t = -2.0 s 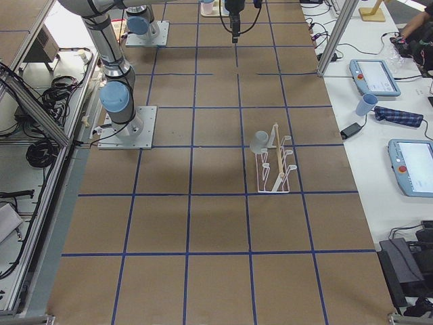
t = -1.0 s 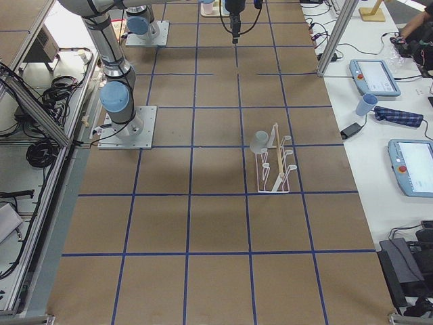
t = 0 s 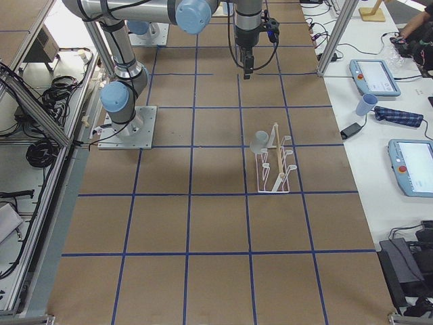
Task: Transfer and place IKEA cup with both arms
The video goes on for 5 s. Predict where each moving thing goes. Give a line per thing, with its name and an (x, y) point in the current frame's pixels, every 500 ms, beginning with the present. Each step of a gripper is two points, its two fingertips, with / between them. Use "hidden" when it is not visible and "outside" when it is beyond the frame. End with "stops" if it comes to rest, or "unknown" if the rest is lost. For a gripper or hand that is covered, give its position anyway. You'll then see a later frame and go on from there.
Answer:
robot's right gripper: (244, 62)/(247, 78) (248, 78)/(251, 95) (257, 100)/(262, 118) (261, 115)/(266, 132) (260, 124)/(264, 142) (257, 129)/(261, 146) (257, 129)/(261, 146) (257, 130)/(261, 148) (257, 133)/(261, 148) (259, 134)/(261, 147) (261, 128)/(264, 141)

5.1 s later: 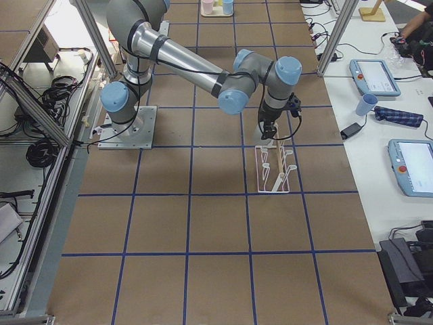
pale grey IKEA cup: (262, 134) (246, 112) (230, 91) hidden hidden hidden hidden hidden hidden hidden hidden
robot's left gripper: outside outside outside outside outside outside outside (227, 5)/outside outside stops
robot's right gripper: (260, 127)/(264, 139) (246, 102)/(249, 115) (228, 78)/(229, 91) (222, 52)/(221, 67) (226, 18)/(221, 35) outside/(223, 11) outside outside stops

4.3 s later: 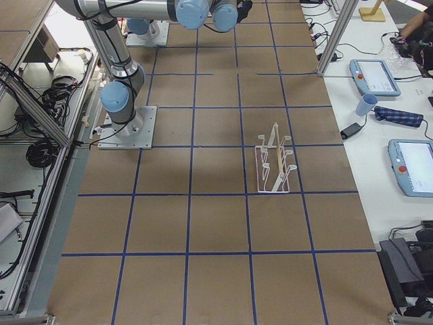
robot's left gripper: outside outside outside outside outside outside outside outside (229, 7)/(229, 7) (228, 1)/(228, 1) outside
robot's right gripper: outside outside outside outside outside outside outside outside/(223, 11) (233, 8)/(227, 32) (232, 19)/(228, 40) (230, 28)/(229, 44)

